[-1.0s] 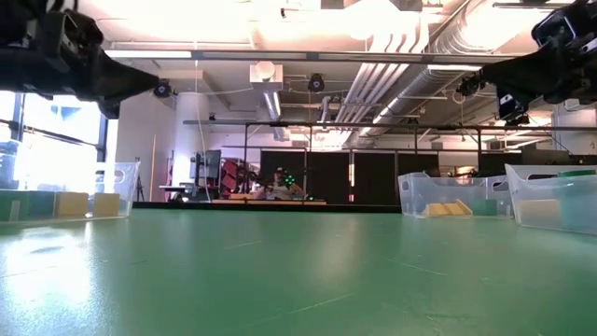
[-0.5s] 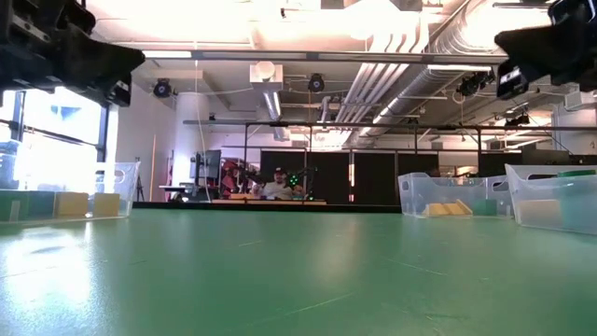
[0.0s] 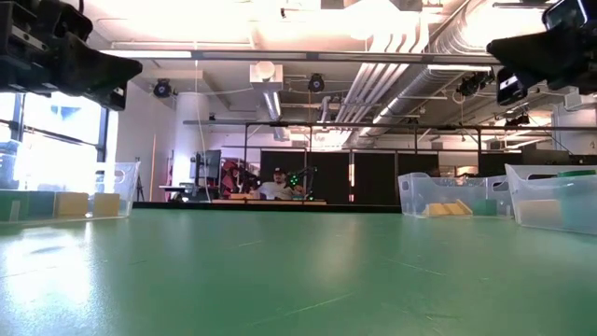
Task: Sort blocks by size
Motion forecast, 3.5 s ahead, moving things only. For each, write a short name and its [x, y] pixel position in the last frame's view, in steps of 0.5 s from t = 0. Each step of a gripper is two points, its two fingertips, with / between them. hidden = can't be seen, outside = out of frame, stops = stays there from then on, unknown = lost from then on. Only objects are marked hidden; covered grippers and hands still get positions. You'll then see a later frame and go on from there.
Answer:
robot's right gripper: [492, 48]/[491, 48] [486, 83]/[485, 83] stops

